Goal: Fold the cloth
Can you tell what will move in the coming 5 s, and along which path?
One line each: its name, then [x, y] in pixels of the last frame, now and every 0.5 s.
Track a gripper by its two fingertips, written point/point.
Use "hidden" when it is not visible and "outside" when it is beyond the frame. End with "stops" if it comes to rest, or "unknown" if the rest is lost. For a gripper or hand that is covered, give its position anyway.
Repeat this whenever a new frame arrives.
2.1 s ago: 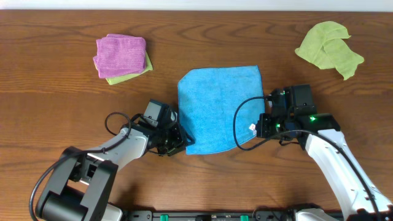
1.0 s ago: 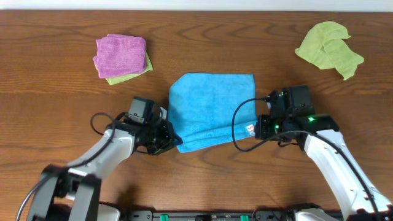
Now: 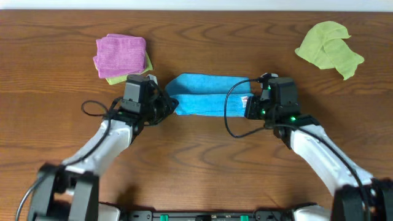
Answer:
blue cloth: [210, 96] [209, 94] [208, 92] [208, 91] [206, 90] [202, 89] stops
robot's left gripper: [177, 102]/[177, 102] [179, 85]/[180, 85] [178, 84]/[178, 84] [178, 86]/[179, 86] [170, 83]/[182, 72] [170, 73]/[182, 61] [169, 90]/[182, 80] [161, 81]/[177, 73] [172, 78]/[182, 75] [173, 86]/[175, 86] [176, 94]/[176, 94]
robot's right gripper: [248, 101]/[248, 101] [248, 85]/[248, 85] [246, 85]/[246, 85] [246, 86]/[246, 86] [244, 85]/[254, 85] [245, 90]/[254, 91] [240, 93]/[248, 95] [235, 97]/[240, 98] [234, 101]/[244, 105] [241, 102]/[251, 107] [244, 112]/[254, 117]

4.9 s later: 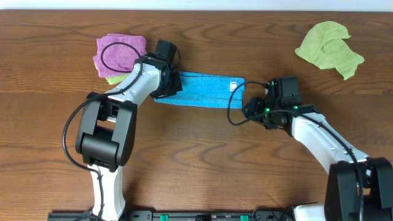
blue cloth: [200, 90] [210, 94] [212, 95] [212, 96] [209, 95] [204, 94] [200, 93] [193, 94] [187, 95] stops
robot's left gripper: [174, 92]/[174, 92] [185, 99]/[186, 99] [185, 99]/[186, 99] [185, 99]/[186, 99] [185, 102]/[185, 102] [187, 103]/[187, 103] [187, 103]/[187, 103] [180, 95]/[180, 95] [168, 89]/[168, 88] [165, 86]/[165, 86] [167, 80]/[173, 78]
robot's right gripper: [243, 110]/[253, 115] [244, 113]/[254, 118] [246, 107]/[257, 115] [244, 96]/[250, 102] [245, 99]/[245, 99] [240, 91]/[240, 91] [215, 79]/[215, 79] [203, 82]/[203, 82] stops

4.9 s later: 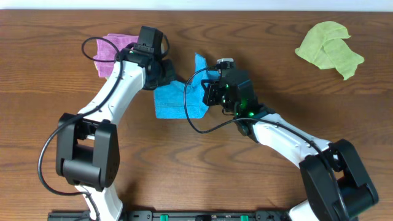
blue cloth: [185, 94] [185, 94] [181, 87] [177, 91] [176, 94] [175, 97] stops
robot's left gripper: [168, 79]/[169, 78] [163, 84]/[172, 82] [155, 100]/[156, 100] [156, 105]/[156, 105] [154, 109]/[154, 109] [137, 98]/[137, 97] [135, 101]/[135, 100] [128, 102]/[128, 102] [124, 101]/[125, 101] [117, 100]/[126, 95] [125, 105]/[144, 89]
robot's right gripper: [202, 82]/[202, 82] [202, 81]/[202, 81] [192, 72]/[192, 72] [180, 80]/[180, 80] [162, 89]/[162, 89] [162, 95]/[162, 95] [160, 106]/[160, 106] [149, 115]/[164, 104] [142, 120]/[157, 109] [141, 105]/[163, 89] [195, 87]/[221, 79]

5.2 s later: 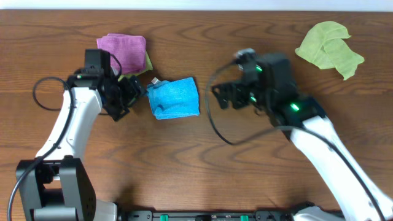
blue cloth: [174, 98] [174, 98] [174, 98] [175, 97] [165, 79] [152, 54] [139, 30] [135, 22] [132, 29] [128, 40] [125, 41]
robot's left gripper: [131, 110]/[148, 94] [152, 125]/[164, 107] [158, 124]/[168, 106] [163, 118]/[171, 104] [172, 99]/[172, 98] [174, 53]/[175, 53] [134, 25]/[134, 24] [134, 23]/[134, 22] [124, 29]/[124, 29] [121, 49]/[121, 49] [111, 55]/[116, 50]
robot's right gripper: [216, 90]/[243, 82] [246, 132]/[273, 127] stops

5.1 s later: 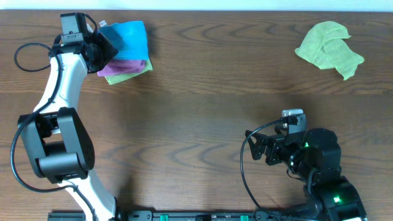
robot's left gripper: [109, 56]/[116, 49] [100, 61]/[114, 48] [89, 68]/[108, 51] [88, 82]/[113, 67] [95, 95]/[120, 80] [92, 108]/[120, 98] [104, 139]/[133, 137] [103, 149]/[133, 151] [103, 155]/[133, 159] [97, 158]/[128, 160] [91, 162]/[122, 158]

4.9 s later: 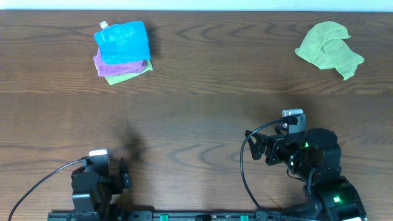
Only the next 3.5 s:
robot's right gripper: [247, 132]/[274, 128] [247, 132]/[274, 128] [248, 138]/[275, 135] [267, 149]/[298, 146] [271, 152]/[302, 149] stops

